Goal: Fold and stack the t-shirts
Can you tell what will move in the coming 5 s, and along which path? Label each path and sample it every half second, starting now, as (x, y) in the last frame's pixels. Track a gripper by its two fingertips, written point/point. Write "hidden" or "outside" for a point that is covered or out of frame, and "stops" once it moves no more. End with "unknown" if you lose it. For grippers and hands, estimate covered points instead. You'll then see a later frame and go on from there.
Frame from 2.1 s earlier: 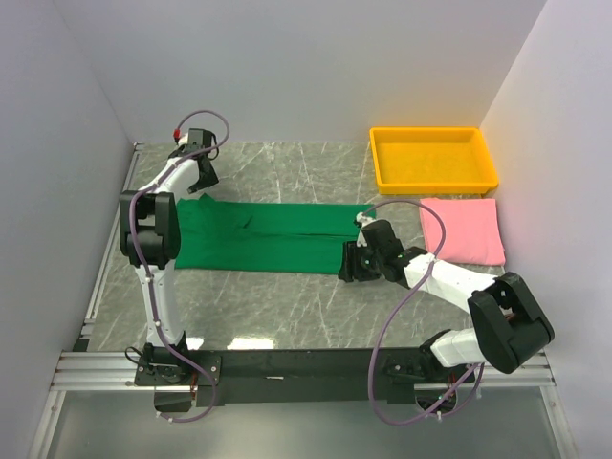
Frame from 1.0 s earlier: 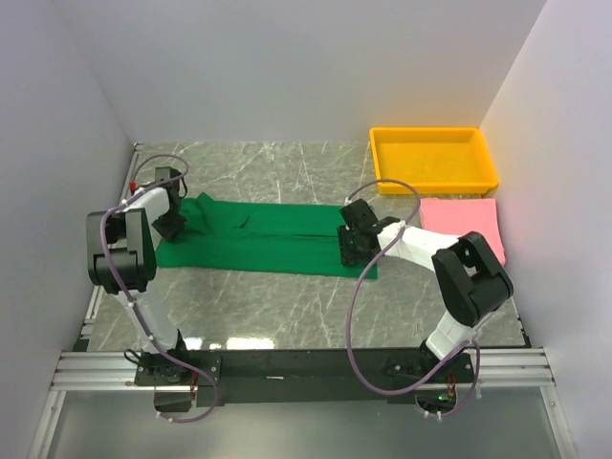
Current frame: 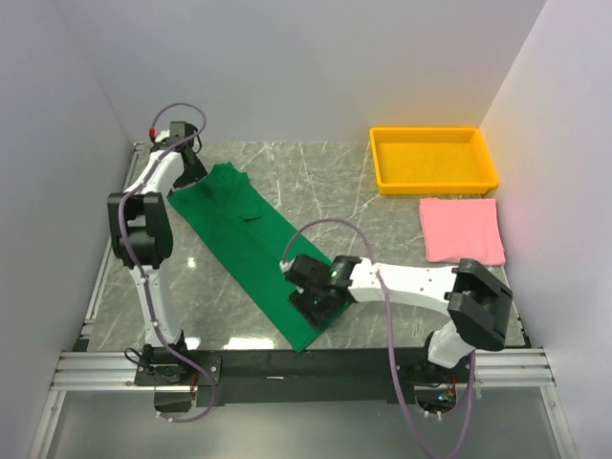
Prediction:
green t-shirt: (262, 254) (268, 256) (271, 256) (272, 251) (277, 251) (278, 251) (285, 250) (291, 249) stops
robot's left gripper: (173, 193)/(195, 179) (205, 212)/(224, 202) (223, 208)/(243, 202) (261, 195)/(288, 194) (237, 172)/(265, 163) (208, 250)/(236, 238) (211, 277)/(240, 265) (233, 315)/(261, 307) (243, 330)/(263, 325) (246, 331)/(266, 326) (247, 335)/(267, 330)
robot's right gripper: (314, 327)/(328, 313) (313, 309)/(327, 297) (302, 318)/(316, 306) (267, 339)/(278, 326) (306, 290)/(320, 283) (307, 297)/(314, 295) (304, 306)/(312, 304) (330, 301)/(344, 299) (336, 325)/(349, 324) (332, 330)/(342, 329) (338, 330)/(338, 330)

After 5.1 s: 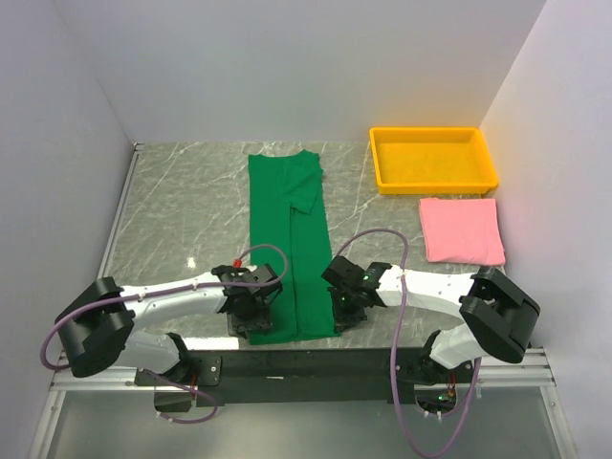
green t-shirt: (291, 249) (291, 249) (291, 263) (288, 235) (288, 227) (287, 224) (287, 223) (287, 223) (287, 223) (287, 223) (284, 229)
robot's left gripper: (247, 335)/(267, 331) (258, 337)/(263, 336) (262, 350)/(262, 350) (265, 271)/(265, 271) (255, 239)/(255, 239) (255, 233)/(255, 233) (253, 230)/(254, 230) (237, 233)/(260, 226) (252, 252)/(259, 249) (260, 268)/(264, 266) (259, 274)/(263, 272)
robot's right gripper: (338, 330)/(338, 330) (337, 331)/(337, 331) (345, 343)/(345, 343) (328, 262)/(328, 262) (326, 236)/(326, 236) (326, 234)/(326, 234) (323, 229)/(324, 228) (319, 230)/(330, 229) (295, 232)/(301, 231) (280, 244)/(284, 243) (289, 182)/(293, 182)

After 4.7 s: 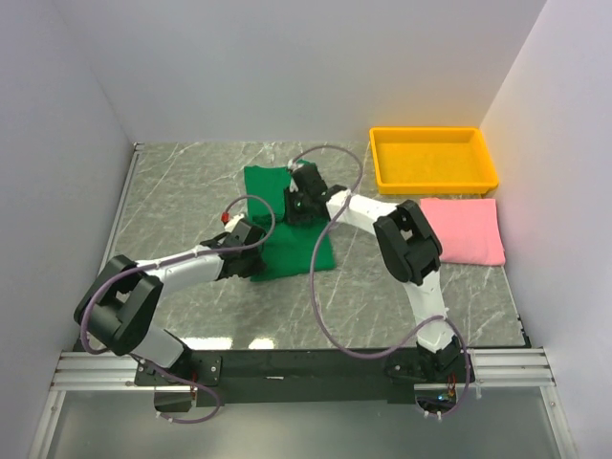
robot's left gripper: (261, 270)/(264, 268) (254, 280)/(258, 279) (240, 258)/(246, 255) (250, 235)/(250, 235) (243, 236)/(250, 231) (254, 277)/(255, 276) (240, 285)/(243, 283) (241, 278)/(246, 274) (229, 283)/(245, 270) (238, 289)/(257, 279) (240, 287)/(257, 281)
robot's right gripper: (285, 220)/(289, 219) (290, 201)/(296, 201) (297, 231)/(302, 231) (304, 220)/(309, 222) (308, 225)/(313, 227) (304, 271)/(308, 274) (321, 269)/(324, 271) (306, 235)/(310, 237) (318, 234)/(323, 237) (313, 264)/(329, 264) (318, 279)/(336, 276)

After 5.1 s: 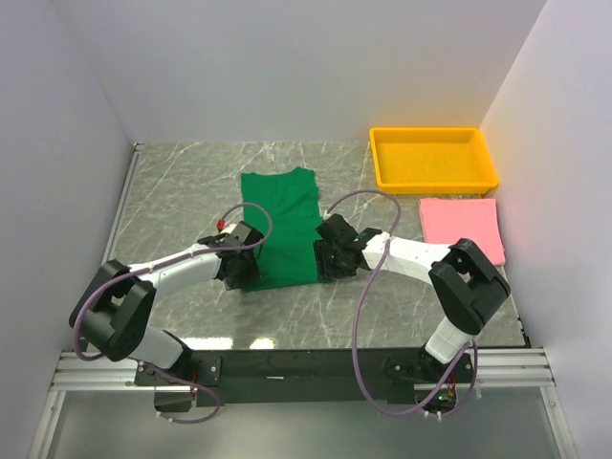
green t-shirt: (283, 229) (283, 229) (282, 231) (282, 245) (297, 290) (300, 283) (299, 275) (297, 271) (295, 267) stops
robot's left gripper: (242, 286)/(256, 280) (255, 283)/(255, 283) (255, 283)/(255, 283) (255, 287)/(255, 287) (264, 362)/(264, 362) (261, 305)/(261, 305) (252, 271)/(252, 271) (249, 260)/(249, 260) (231, 265)/(251, 256) (246, 260)/(261, 252) (244, 246)/(252, 238)
robot's right gripper: (319, 278)/(337, 276) (316, 279)/(333, 276) (319, 279)/(332, 278) (322, 284)/(322, 284) (355, 352)/(355, 352) (354, 287)/(354, 287) (337, 243)/(337, 243) (323, 233)/(323, 233) (319, 223)/(331, 221) (305, 225)/(315, 222) (298, 229)/(304, 232)

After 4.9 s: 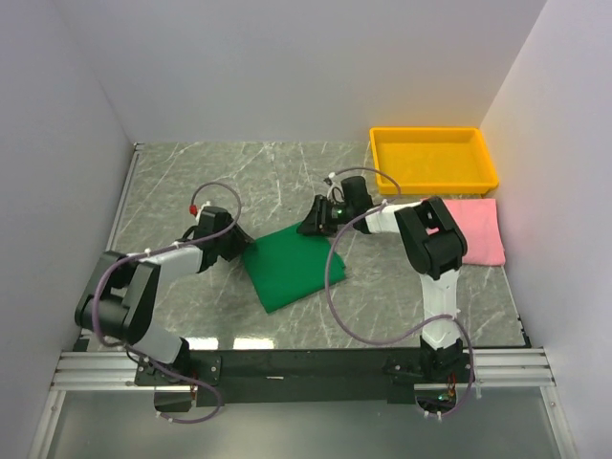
green t-shirt: (295, 266) (285, 257) (285, 257) (285, 257) (284, 260) (283, 262) stops
robot's left gripper: (245, 247)/(253, 239) (238, 232)/(253, 218) (239, 267)/(256, 254) (238, 285)/(253, 274) (250, 280)/(250, 280) (245, 279)/(245, 279) (225, 288)/(238, 278) (252, 272)/(271, 269) (319, 282)/(335, 291) (316, 286)/(329, 297) (316, 293)/(317, 293)
robot's right gripper: (297, 231)/(304, 233) (307, 223)/(312, 226) (322, 255)/(331, 258) (318, 260)/(331, 260) (319, 270)/(322, 270) (318, 277)/(321, 279) (325, 277)/(332, 281) (336, 275)/(349, 278) (353, 276)/(368, 283) (353, 277)/(366, 285) (340, 273)/(351, 282)

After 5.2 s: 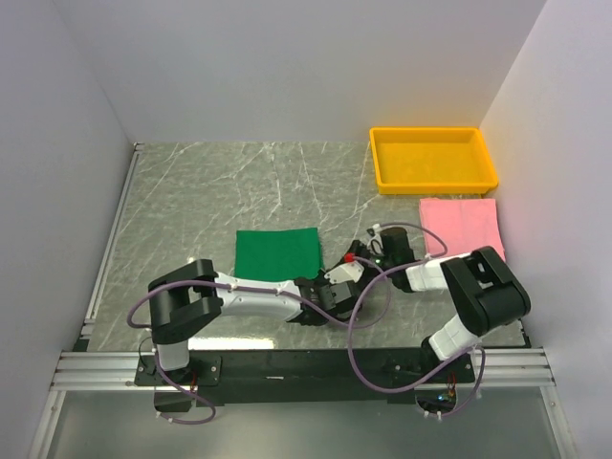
green t-shirt: (280, 265) (280, 265) (281, 266) (317, 256) (370, 239) (397, 227) (418, 225) (438, 224) (453, 223) (459, 226) (459, 228)
robot's left gripper: (316, 291)/(317, 291) (319, 288)/(319, 288) (315, 280)/(334, 291) (238, 210)/(266, 207) (185, 224)/(211, 210) (181, 221)/(207, 207) (182, 222)/(207, 208) (182, 222)/(208, 209) stops
robot's right gripper: (327, 275)/(337, 284) (301, 276)/(311, 284) (309, 276)/(312, 277) (341, 261)/(345, 261) (403, 241)/(407, 241) (425, 220)/(429, 220) (450, 221)/(454, 221) (466, 218)/(470, 219) (486, 218)/(490, 218) (494, 230)/(498, 231) (496, 233)/(507, 234)

